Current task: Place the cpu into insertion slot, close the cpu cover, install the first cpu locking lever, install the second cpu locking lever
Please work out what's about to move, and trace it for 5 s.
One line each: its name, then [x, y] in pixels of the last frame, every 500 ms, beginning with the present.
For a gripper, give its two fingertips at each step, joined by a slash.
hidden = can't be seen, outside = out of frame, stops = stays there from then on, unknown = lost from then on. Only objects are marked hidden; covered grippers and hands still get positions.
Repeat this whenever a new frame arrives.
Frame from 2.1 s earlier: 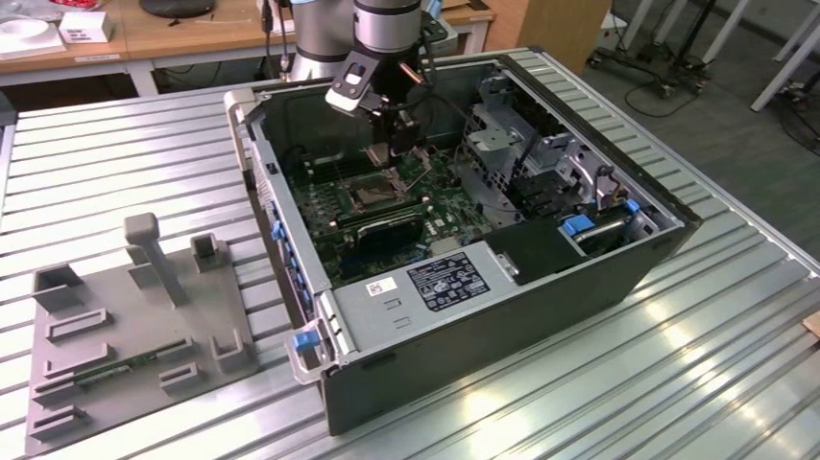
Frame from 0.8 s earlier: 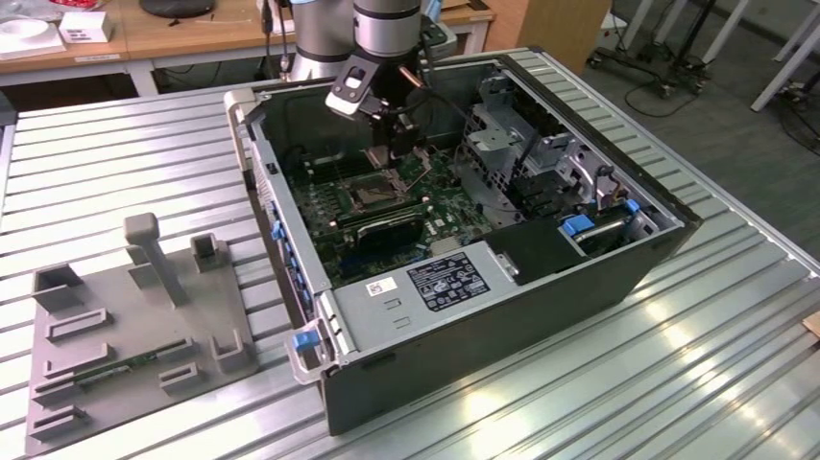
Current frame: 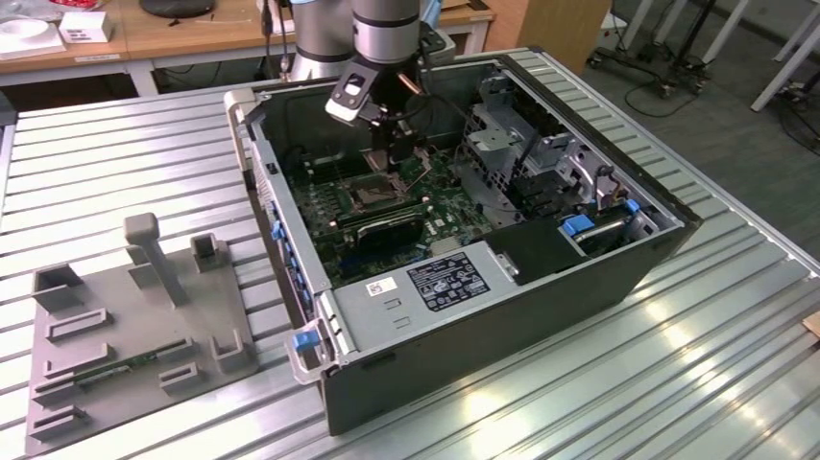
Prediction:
square silver CPU: [379, 160] [378, 162] [377, 165] [376, 167] [375, 169] [375, 171] [374, 174] stops
gripper: [395, 176]/[383, 158] [393, 179]/[381, 161] [391, 182]/[379, 164] [389, 183]/[378, 165] [390, 184]/[378, 166] [389, 187]/[378, 169] [387, 189]/[376, 171] stops

